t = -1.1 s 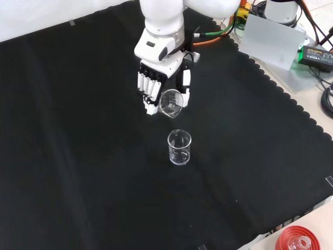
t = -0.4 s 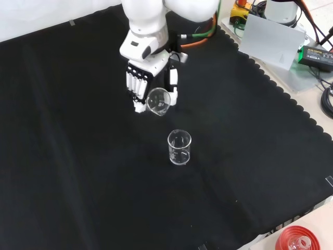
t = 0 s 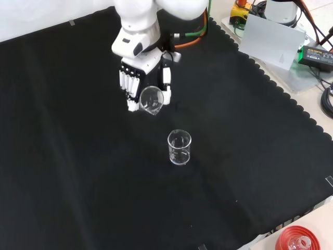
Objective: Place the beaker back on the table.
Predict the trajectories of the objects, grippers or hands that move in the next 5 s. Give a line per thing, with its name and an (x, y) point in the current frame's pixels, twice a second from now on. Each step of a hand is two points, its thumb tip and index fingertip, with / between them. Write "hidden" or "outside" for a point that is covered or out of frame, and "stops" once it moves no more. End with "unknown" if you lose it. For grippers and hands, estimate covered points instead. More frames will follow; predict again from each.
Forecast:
clear glass beaker: (151, 101) (147, 107) (144, 112) (143, 117) (143, 120) (142, 123) (142, 124) stops
white five-fingered robot hand: (166, 102)/(134, 108) (163, 108)/(132, 116) (160, 112)/(130, 121) (159, 116)/(130, 125) (158, 119)/(129, 127) (157, 122)/(129, 130) (157, 124)/(129, 131) stops

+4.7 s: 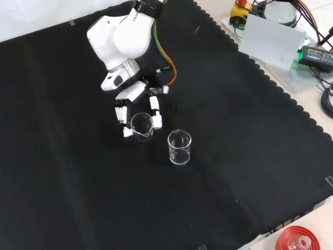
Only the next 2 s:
white five-fingered robot hand: (157, 127)/(129, 134) (156, 126)/(129, 133) (157, 125)/(130, 132) (155, 123)/(127, 130) (154, 120)/(125, 127)

